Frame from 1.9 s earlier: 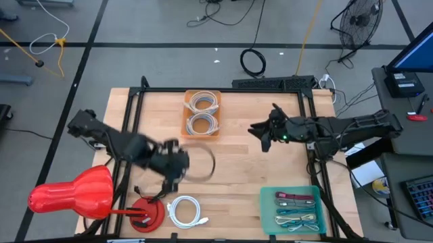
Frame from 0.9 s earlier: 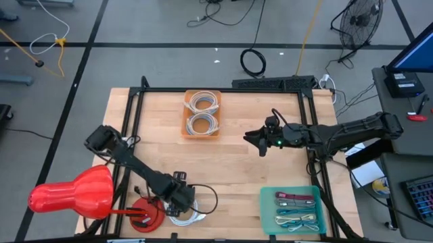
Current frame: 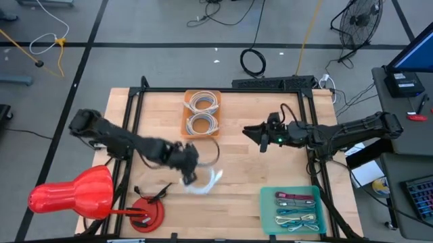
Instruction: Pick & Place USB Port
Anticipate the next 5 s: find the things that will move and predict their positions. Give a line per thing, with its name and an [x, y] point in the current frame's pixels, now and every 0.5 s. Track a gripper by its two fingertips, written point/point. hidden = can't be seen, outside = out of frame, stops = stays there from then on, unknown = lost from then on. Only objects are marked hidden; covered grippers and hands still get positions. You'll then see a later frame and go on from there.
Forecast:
coiled white USB cable: [200, 181] [206, 132] [203, 132] [202, 138] [203, 143] [205, 145] [208, 142] [212, 144] [212, 135] [213, 124] [220, 113]
robot's left gripper: [193, 167]/[194, 168] [195, 123]/[196, 124] [199, 117]/[200, 118] [193, 117]/[193, 119] [202, 132]/[202, 134] [205, 129]/[205, 131] [210, 127]/[209, 129] [214, 129]/[214, 130] [214, 125]/[214, 128] [196, 91]/[199, 95] [193, 112]/[196, 115]
robot's right gripper: [243, 131]/[244, 129] [238, 123]/[239, 120] [228, 125]/[228, 124] [223, 135]/[223, 134] [223, 139]/[223, 139] [222, 140]/[222, 139] [222, 135]/[223, 135] [222, 136]/[223, 136] [222, 136]/[223, 136] [226, 121]/[226, 120] [237, 109]/[237, 108]

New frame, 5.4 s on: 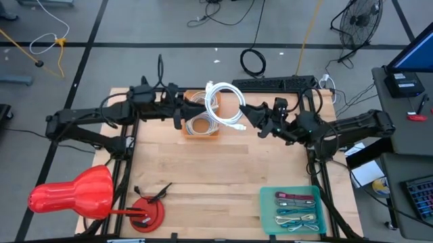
coiled white USB cable: [225, 105] [226, 104] [225, 105] [224, 105] [222, 106] [221, 106] [215, 103] [209, 101] [211, 102] [218, 100] [221, 97]
robot's left gripper: [206, 106]/[206, 109] [206, 103]/[205, 107] [207, 101]/[206, 105] [206, 98]/[205, 101] [213, 104]/[213, 106] [212, 109]/[212, 109] [208, 109]/[208, 110] [202, 104]/[202, 104] [203, 99]/[204, 99] [211, 99]/[213, 100] [217, 100]/[219, 101]
robot's right gripper: [240, 107]/[240, 105] [240, 106]/[240, 105] [240, 106]/[240, 105] [238, 108]/[238, 107] [237, 108]/[237, 107] [236, 102]/[237, 101] [236, 96]/[237, 94] [249, 93]/[249, 91] [244, 111]/[246, 109] [241, 101]/[245, 98] [233, 97]/[239, 93]

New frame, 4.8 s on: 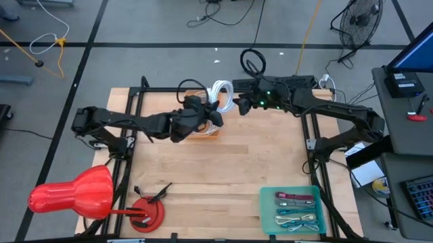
coiled white USB cable: [221, 97] [222, 97] [227, 99] [232, 100] [233, 102] [232, 103] [225, 107] [215, 111] [202, 123] stops
robot's left gripper: [218, 99]/[220, 100] [219, 99]/[220, 100] [224, 101]/[225, 102] [225, 105]/[227, 106] [208, 107]/[210, 107] [201, 110]/[201, 110] [199, 120]/[199, 120] [182, 121]/[183, 121] [177, 121]/[178, 122] [177, 125]/[177, 126] [177, 125]/[178, 125]
robot's right gripper: [233, 99]/[239, 96] [232, 98]/[238, 93] [228, 97]/[234, 93] [232, 96]/[232, 95] [246, 88]/[247, 88] [248, 83]/[249, 83] [237, 98]/[237, 98] [227, 108]/[227, 108] [210, 120]/[211, 120] [210, 115]/[210, 115] [213, 116]/[213, 116]

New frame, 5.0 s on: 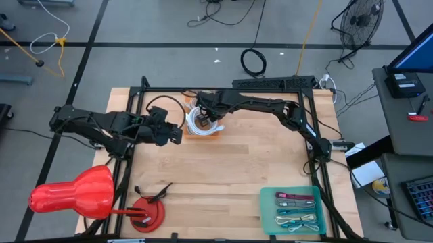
robot's right gripper: [213, 116]/[213, 116] [211, 116]/[211, 116] [210, 116]/[210, 116] [209, 117]/[210, 117] [207, 118]/[212, 115] [210, 108]/[216, 106] [196, 134]/[196, 134] [191, 133]/[191, 133] [190, 130]/[190, 130] [194, 134]/[194, 134] [194, 133]/[194, 133]

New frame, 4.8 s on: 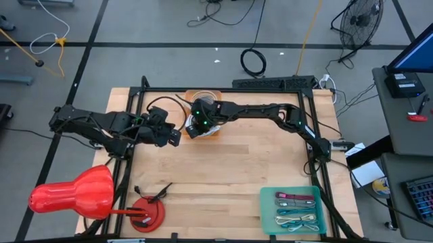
robot's left gripper: [175, 125]/[175, 125] [174, 125]/[175, 125] [174, 125]/[174, 125] [173, 122]/[174, 122] [180, 130]/[180, 130] [201, 155]/[201, 155] [203, 148]/[203, 148] [205, 138]/[205, 138] [207, 135]/[207, 135] [214, 156]/[214, 156] [229, 147]/[229, 147]
robot's right gripper: [194, 133]/[194, 133] [193, 132]/[193, 132] [190, 125]/[190, 125] [198, 102]/[198, 102] [224, 125]/[224, 125] [243, 142]/[243, 142] [249, 144]/[249, 144] [249, 144]/[249, 144] [249, 144]/[249, 144] [250, 152]/[250, 152] [254, 137]/[254, 137]

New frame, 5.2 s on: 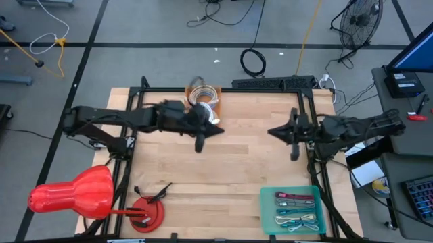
robot's left gripper: [225, 134]/[225, 134] [220, 119]/[220, 119] [221, 114]/[221, 114] [220, 113]/[220, 113] [219, 114]/[219, 114] [219, 116]/[219, 116] [219, 116]/[219, 116] [219, 117]/[219, 117] [216, 117]/[216, 117] [183, 110]/[183, 110] [168, 123]/[168, 123]
robot's right gripper: [266, 132]/[266, 132] [288, 128]/[288, 128] [290, 145]/[290, 145] [288, 149]/[288, 149] [277, 157]/[277, 157] [272, 155]/[272, 155] [270, 146]/[270, 146] stops

